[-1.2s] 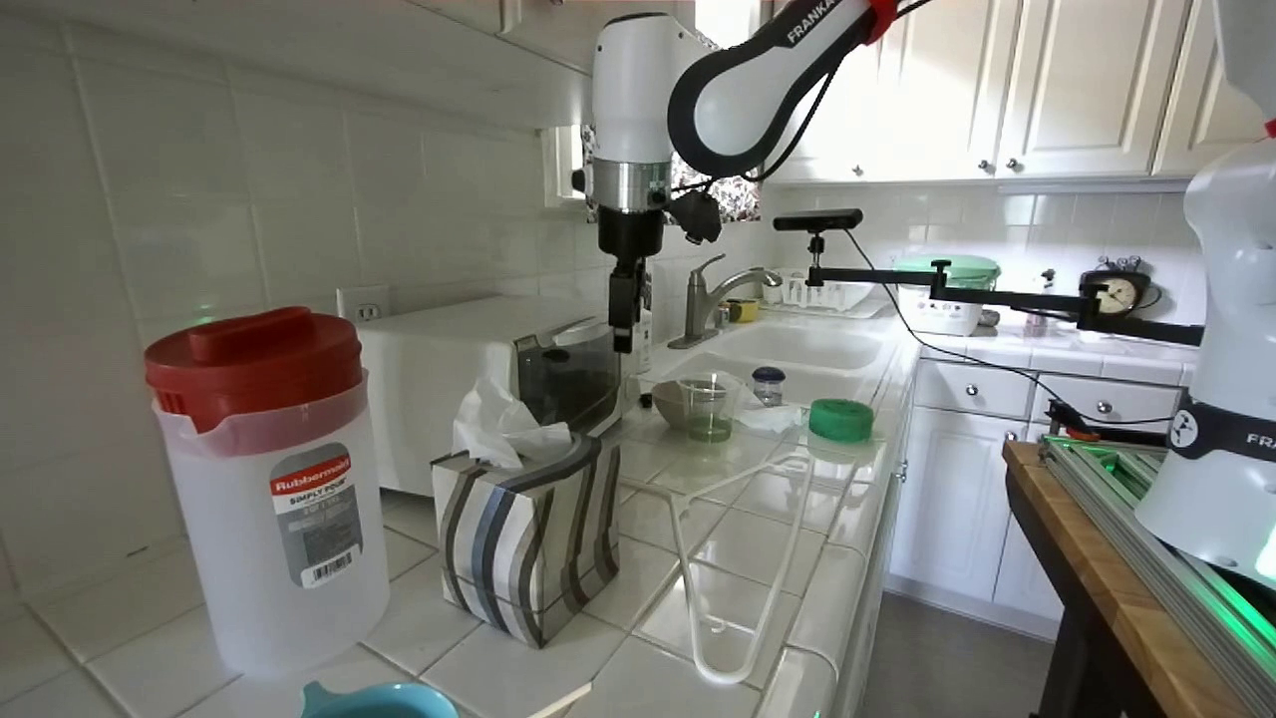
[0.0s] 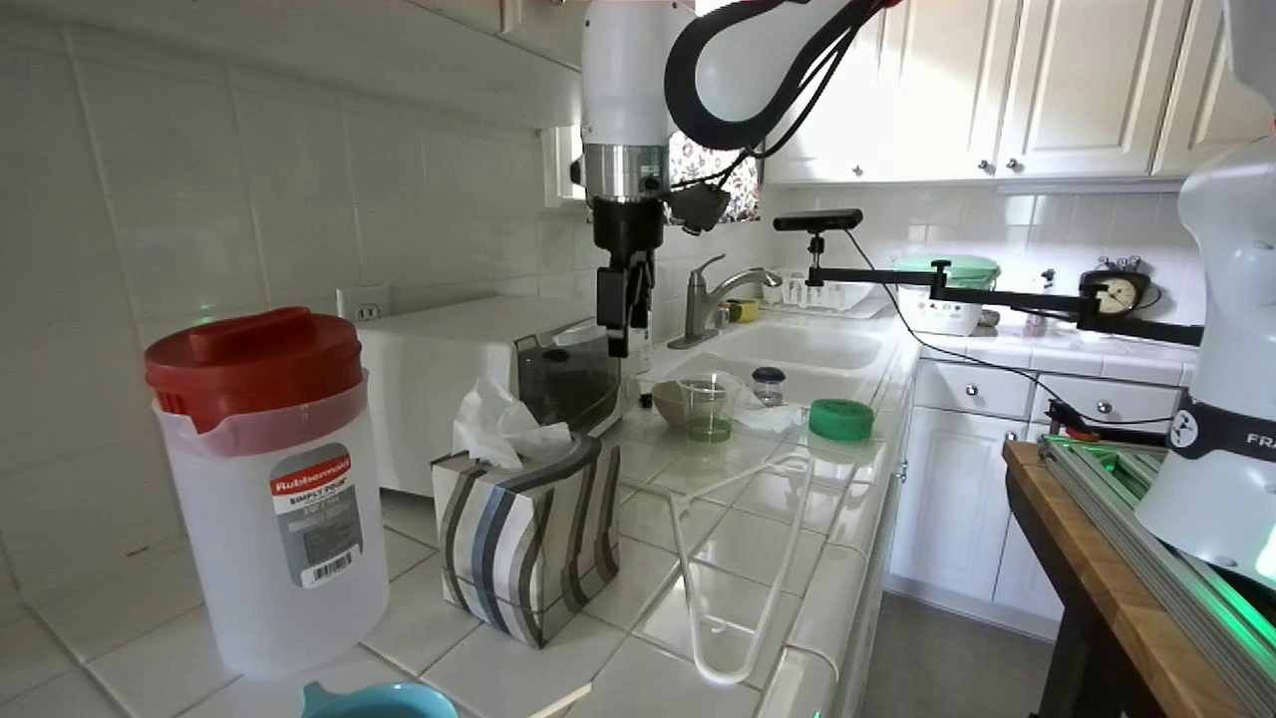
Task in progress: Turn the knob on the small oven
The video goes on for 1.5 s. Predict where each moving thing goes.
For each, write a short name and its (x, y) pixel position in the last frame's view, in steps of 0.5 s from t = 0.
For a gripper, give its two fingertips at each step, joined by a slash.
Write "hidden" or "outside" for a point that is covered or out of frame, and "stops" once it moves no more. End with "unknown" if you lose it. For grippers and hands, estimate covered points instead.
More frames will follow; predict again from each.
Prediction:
gripper: (637, 326)/(619, 355) (646, 324)/(622, 346) (679, 319)/(656, 341) (690, 315)/(668, 338)

